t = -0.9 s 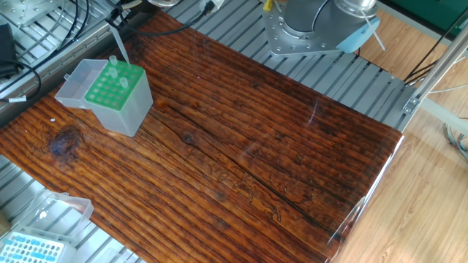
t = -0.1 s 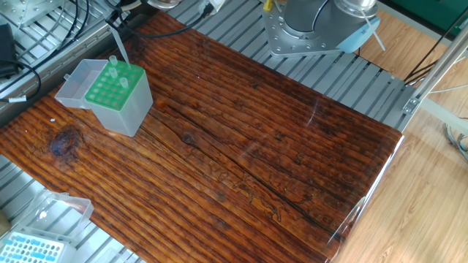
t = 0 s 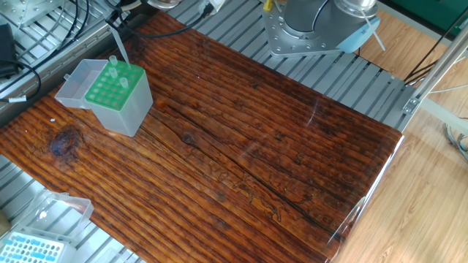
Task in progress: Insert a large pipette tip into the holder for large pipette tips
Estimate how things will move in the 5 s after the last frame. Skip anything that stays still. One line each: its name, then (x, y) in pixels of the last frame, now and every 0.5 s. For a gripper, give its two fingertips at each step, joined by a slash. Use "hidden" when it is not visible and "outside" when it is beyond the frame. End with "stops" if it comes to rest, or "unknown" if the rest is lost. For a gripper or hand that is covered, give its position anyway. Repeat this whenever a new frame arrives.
large translucent pipette tip: (121, 47) (121, 50) (121, 54) (122, 56) (123, 57) (124, 59) (128, 66) (133, 75) (135, 78) stops
gripper: (116, 22)/(116, 22) (116, 24)/(116, 24) (113, 27)/(113, 27) (113, 30)/(113, 30) (113, 29)/(112, 29) (118, 30)/(113, 35) (121, 29)/(114, 37) (124, 28)/(115, 38) (126, 31)/(118, 39) (159, 53)/(147, 55) (188, 88)/(181, 85)

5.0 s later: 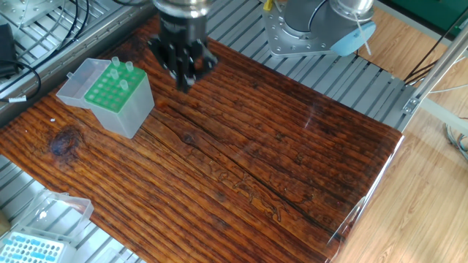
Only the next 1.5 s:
gripper: (189, 90)/(182, 87) (203, 107)/(200, 104) (204, 101)/(204, 101) (202, 98)/(202, 98)

